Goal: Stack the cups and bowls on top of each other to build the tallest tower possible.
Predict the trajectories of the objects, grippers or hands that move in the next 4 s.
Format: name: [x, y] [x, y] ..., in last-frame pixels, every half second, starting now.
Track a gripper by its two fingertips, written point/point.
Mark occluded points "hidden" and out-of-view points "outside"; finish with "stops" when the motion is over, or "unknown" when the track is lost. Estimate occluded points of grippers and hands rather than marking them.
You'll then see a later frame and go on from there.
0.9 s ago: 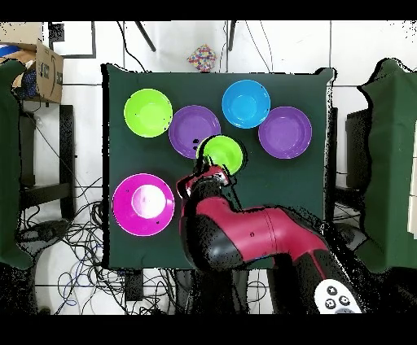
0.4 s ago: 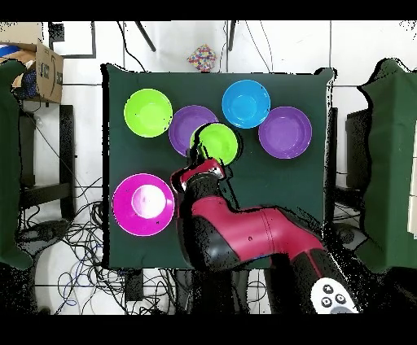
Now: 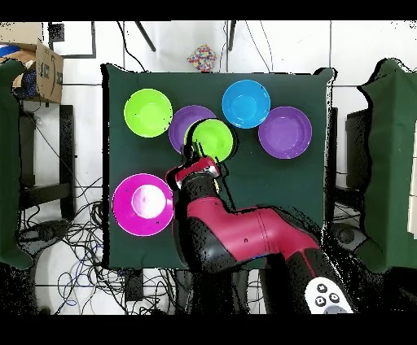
small green bowl: [209, 141] [205, 143] [202, 145] [202, 145] [206, 146] [209, 148] [214, 150] [214, 153] [220, 155]
gripper: [191, 145]/[191, 145] [187, 147]/[187, 147] [184, 149]/[184, 149] [184, 150]/[184, 150] [193, 151]/[193, 151] [191, 153]/[191, 153] [197, 155]/[197, 155] [197, 159]/[197, 159] [204, 160]/[204, 160]

